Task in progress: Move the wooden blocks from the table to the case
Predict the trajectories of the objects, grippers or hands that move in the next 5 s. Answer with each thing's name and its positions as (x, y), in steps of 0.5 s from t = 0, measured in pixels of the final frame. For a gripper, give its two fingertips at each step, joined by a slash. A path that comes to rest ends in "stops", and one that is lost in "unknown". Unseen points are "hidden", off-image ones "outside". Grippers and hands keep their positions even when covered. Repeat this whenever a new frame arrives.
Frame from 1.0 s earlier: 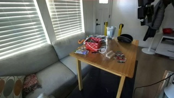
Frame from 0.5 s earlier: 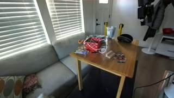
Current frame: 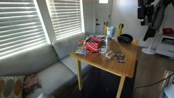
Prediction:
gripper: (150, 23)/(143, 25) (148, 23)/(144, 26) (143, 28)/(145, 33) (130, 37)/(135, 43) (127, 39)/(132, 45) (117, 41)/(124, 47) (112, 48)/(121, 53) (111, 52)/(122, 56) (108, 50)/(118, 55) (107, 51)/(115, 56) (106, 54)/(112, 57)

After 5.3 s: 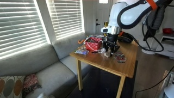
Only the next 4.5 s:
light wooden block: (108, 53) (112, 50) (119, 41) (124, 35) (126, 33) (127, 34) (127, 34) (126, 34) hidden hidden
light wooden block: (110, 54) (114, 51) (120, 42) (124, 36) (125, 34) (126, 35) (126, 35) (125, 35) hidden hidden
gripper: (106, 54)/(110, 56) (110, 52)/(114, 54) (118, 41)/(120, 43) (124, 35)/(124, 37) (125, 33)/(124, 35) (128, 35)/(125, 36) (127, 34)/(125, 36) (126, 34)/(123, 36) (125, 30)/(120, 34) (125, 29)/(122, 33)

